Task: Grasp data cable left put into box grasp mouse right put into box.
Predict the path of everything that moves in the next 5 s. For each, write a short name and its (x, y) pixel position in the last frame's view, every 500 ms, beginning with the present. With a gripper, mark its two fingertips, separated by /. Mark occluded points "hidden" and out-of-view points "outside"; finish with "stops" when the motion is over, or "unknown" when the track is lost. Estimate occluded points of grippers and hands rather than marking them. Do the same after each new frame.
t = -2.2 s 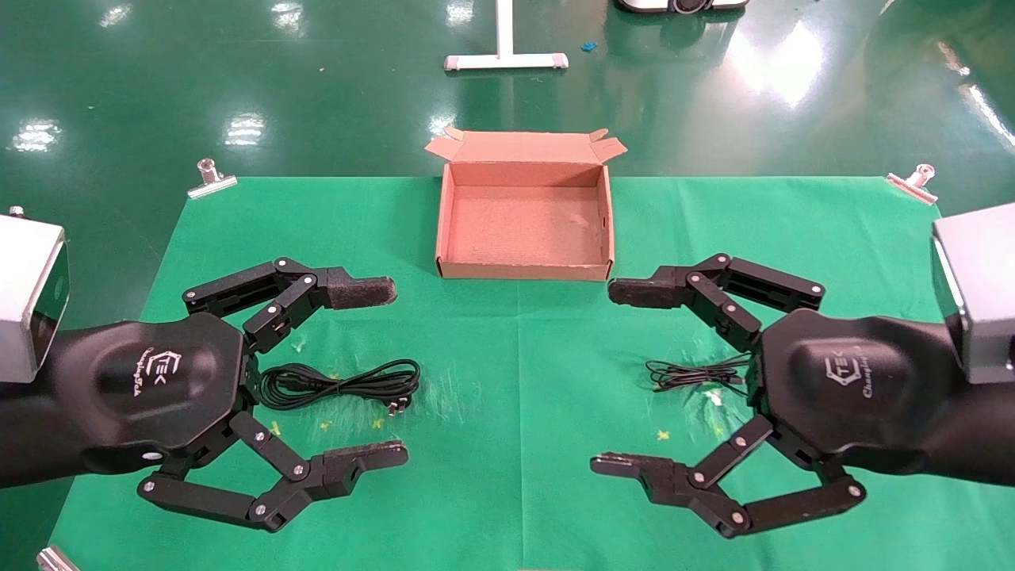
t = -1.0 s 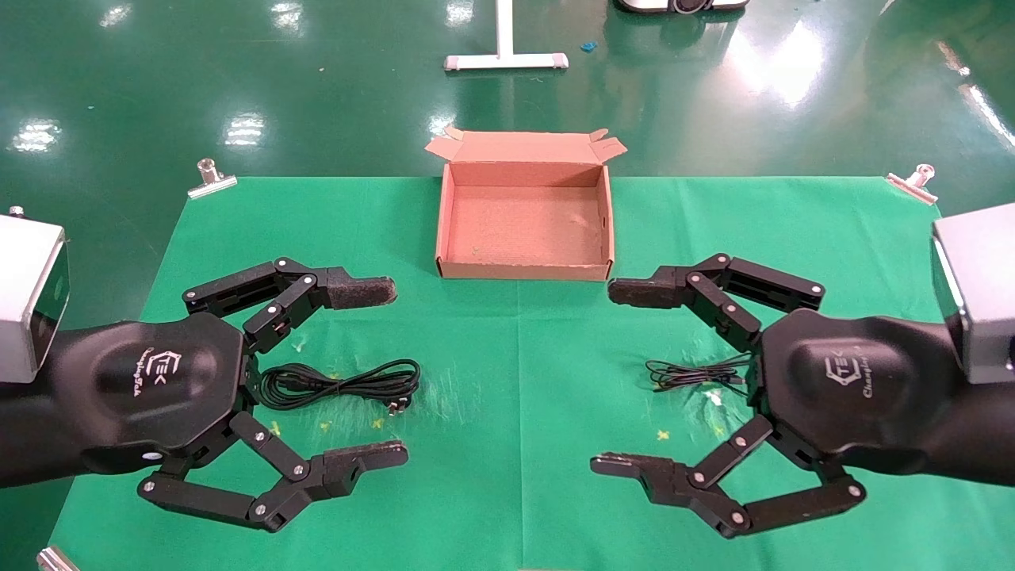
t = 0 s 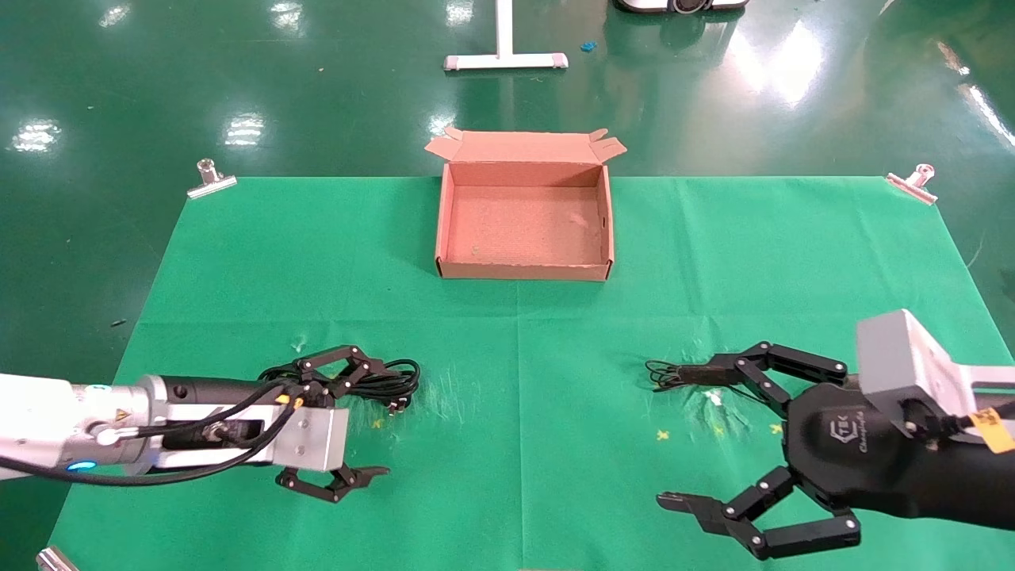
coiled black power cable: (338, 385) (338, 385) (338, 385) (338, 385) (338, 385) (338, 385) (339, 384) (341, 380) (343, 376) (343, 364) (374, 334)
black wired mouse: (801, 393) (801, 393) (801, 393) (801, 393) (801, 393) (801, 393) (801, 393) (801, 392) (801, 392) (800, 384) (787, 338)
robot's left gripper: (369, 456)/(381, 383) (333, 409)/(334, 343) (339, 395)/(337, 333) (337, 397)/(335, 334) (337, 397)/(335, 334) (337, 397)/(335, 334) (337, 397)/(335, 334) (338, 394)/(336, 337) (342, 382)/(340, 347) (343, 371)/(342, 358) (366, 335)/(366, 326)
robot's right gripper: (680, 484)/(694, 388) (684, 487)/(698, 392) (692, 487)/(706, 392) (725, 500)/(736, 413) (734, 434)/(745, 365) (698, 392)/(707, 332) (695, 389)/(703, 331) (695, 387)/(702, 333) (691, 379)/(696, 341) (689, 367)/(691, 352) (709, 276)/(709, 271)

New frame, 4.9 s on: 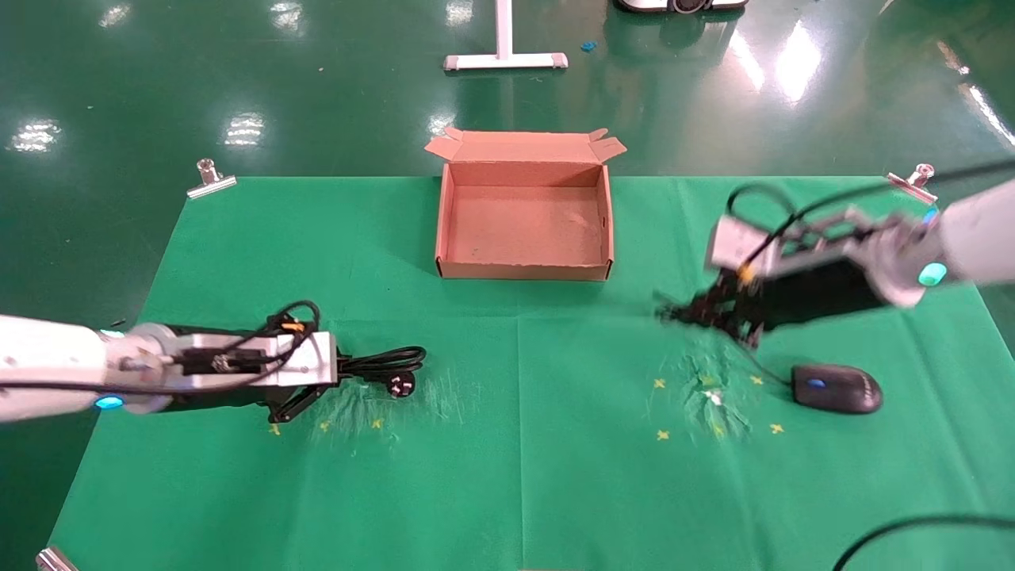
coiled black power cable: (346, 366) (487, 203) (538, 193) (525, 213) (519, 239) stops
black wired mouse: (795, 366) (756, 224) (787, 205) (772, 187) (747, 210) (652, 182) (557, 154) (561, 178) (558, 187) (577, 205) (577, 205)
robot's left gripper: (353, 355)/(352, 346) (472, 238)/(470, 229) (530, 204)/(529, 195) (522, 213)/(522, 204) (437, 184)/(431, 166) (349, 162)/(327, 121) (352, 169)/(322, 114) stops
robot's right gripper: (699, 305)/(700, 299) (756, 181)/(757, 176) (798, 138)/(799, 132) (792, 115)/(793, 108) (694, 117)/(694, 111) (550, 65)/(550, 60) (533, 94)/(533, 89) (544, 145)/(545, 140) (546, 150)/(548, 138) (543, 164)/(548, 128) (540, 192)/(559, 132)

